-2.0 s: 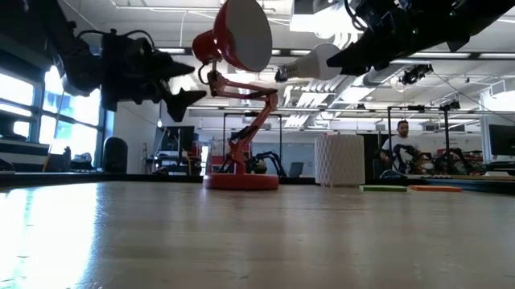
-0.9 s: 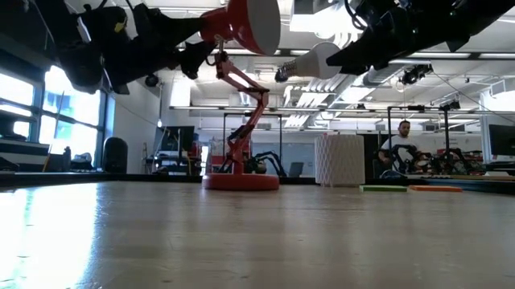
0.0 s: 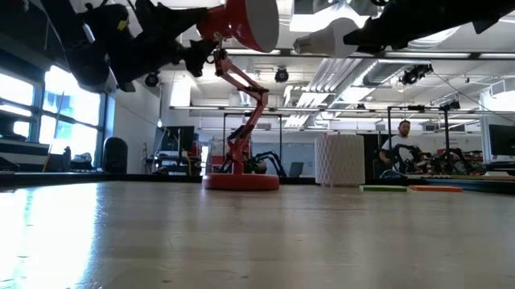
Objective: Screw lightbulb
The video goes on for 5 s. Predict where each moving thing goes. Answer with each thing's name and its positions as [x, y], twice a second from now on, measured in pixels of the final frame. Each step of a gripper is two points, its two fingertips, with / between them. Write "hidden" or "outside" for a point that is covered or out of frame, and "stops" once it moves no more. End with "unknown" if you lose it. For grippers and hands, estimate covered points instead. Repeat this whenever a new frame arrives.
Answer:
white light bulb: [329, 39] [328, 39] [326, 32] [315, 2] [279, 11] [264, 18] [257, 23] [259, 26] [261, 29] stops
robot's left gripper: [224, 35]/[211, 12] [226, 33]/[209, 9] [239, 30]/[223, 9] [234, 28]/[220, 13] [230, 35]/[214, 18] [234, 38]/[219, 19] [239, 38]/[224, 19] [243, 41]/[231, 23] [243, 36]/[228, 21] [241, 33]/[223, 22] [242, 36]/[227, 25]
robot's right gripper: [343, 42]/[335, 48] [341, 41]/[334, 48] [342, 40]/[334, 47] outside/[326, 5] [292, 17]/[294, 17] [268, 26]/[272, 22] [261, 36]/[265, 25] [267, 50]/[268, 39] [263, 43]/[266, 51] [260, 19]/[264, 46] [260, 21]/[265, 51]

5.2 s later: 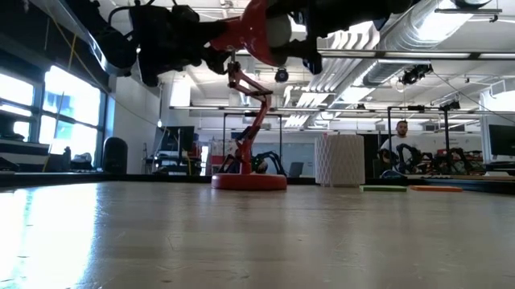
white light bulb: [266, 33] [268, 36] [270, 37] [270, 35] [270, 34] [271, 37] [270, 39] [266, 43] [264, 47] stops
robot's left gripper: [244, 39]/[230, 25] [246, 47]/[236, 30] [247, 50]/[237, 31] [247, 51]/[238, 31] [249, 48]/[239, 29] [251, 43]/[241, 30] [247, 48]/[238, 34] [243, 53]/[235, 37] [242, 57]/[234, 41] stops
robot's right gripper: [259, 25]/[265, 55] [263, 31]/[268, 56] [267, 42]/[270, 57] [273, 48]/[274, 47] [268, 43]/[271, 45] [261, 34]/[267, 60] [264, 39]/[268, 64] [276, 56]/[275, 70] [300, 63]/[296, 62] [324, 42]/[322, 36] [293, 44]/[291, 30]

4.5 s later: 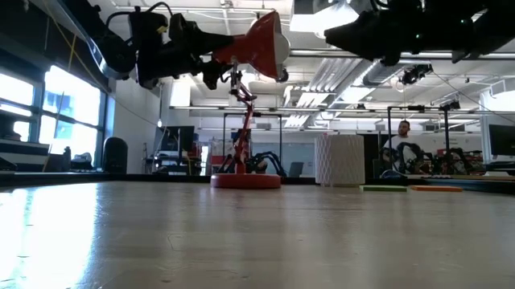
robot's right gripper: [324, 42]/[322, 36] [293, 44]/[291, 30] [275, 60]/[274, 37] [273, 52]/[273, 39] [271, 43]/[273, 53] [273, 38]/[276, 61] [277, 38]/[277, 56] [287, 30]/[285, 33] [284, 52]/[281, 31] [275, 53]/[275, 41] [273, 28]/[275, 38]

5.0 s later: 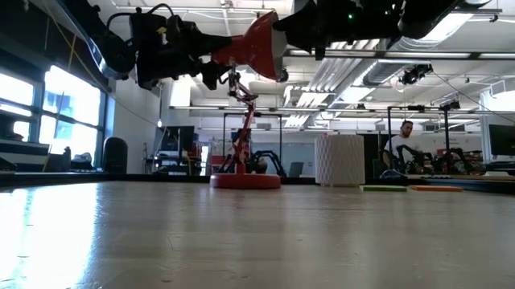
robot's right gripper: [273, 28]/[275, 38] [277, 18]/[277, 31] [302, 19]/[300, 19] [281, 57]/[277, 35] [273, 44]/[273, 36] [274, 32]/[277, 49] [286, 20]/[286, 29] [287, 43]/[284, 30] [283, 50]/[280, 27] [267, 47]/[268, 34] [266, 22]/[270, 40]

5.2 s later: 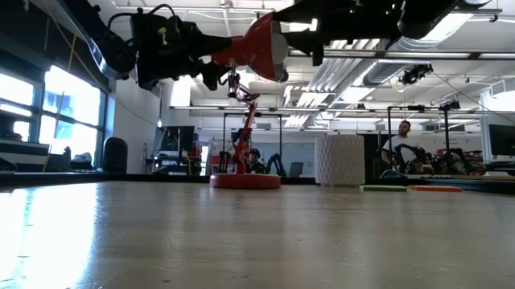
red desk lamp: [247, 99] [247, 99] [247, 99] [247, 99] [247, 99] [247, 99] [247, 99] [247, 99] [247, 99] [248, 95] [254, 90]
white light bulb: [262, 47] [262, 47] [262, 47] [260, 47] [259, 46] [260, 47] [262, 47] [262, 47] [262, 47] [263, 39] [266, 24]
robot's left gripper: [242, 59]/[233, 43] [242, 59]/[233, 43] [242, 60]/[233, 43] [241, 60]/[232, 43] [241, 60]/[232, 44] [242, 60]/[233, 44] [242, 60]/[233, 43] [242, 60]/[232, 43] [242, 60]/[233, 43] [240, 57]/[229, 40] [240, 31]/[219, 11]
robot's right gripper: [272, 19]/[274, 38] [296, 53]/[290, 41] [287, 51]/[284, 33] [275, 57]/[274, 38] [268, 49]/[270, 39] [267, 31]/[272, 48] [277, 22]/[276, 34] [276, 57]/[273, 33] [267, 36]/[272, 36] [295, 6]/[297, 17] outside/[334, 14]

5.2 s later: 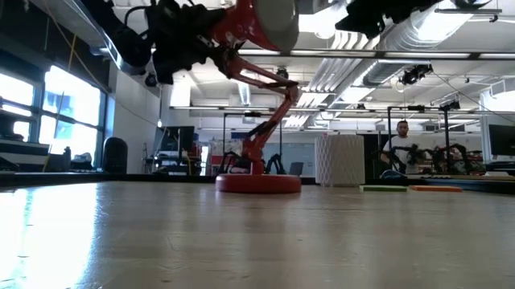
red desk lamp: [257, 88] [266, 92] [266, 92] stops
white light bulb: [268, 18] [281, 23] [281, 24] [282, 24] [282, 25] [283, 26] [284, 27] stops
robot's left gripper: [248, 37]/[228, 16] [258, 45]/[242, 23] [258, 46]/[241, 24] [258, 45]/[241, 25] [259, 46]/[242, 25] [259, 46]/[243, 26] [260, 47]/[245, 26] stops
robot's right gripper: [347, 10]/[335, 26] [320, 46]/[322, 69] [306, 9]/[309, 41] outside/[301, 34] [288, 10]/[292, 37] [289, 27]/[291, 19] [293, 37]/[293, 8] outside outside/[318, 16] [309, 6]/[313, 41] [298, 10]/[302, 44]

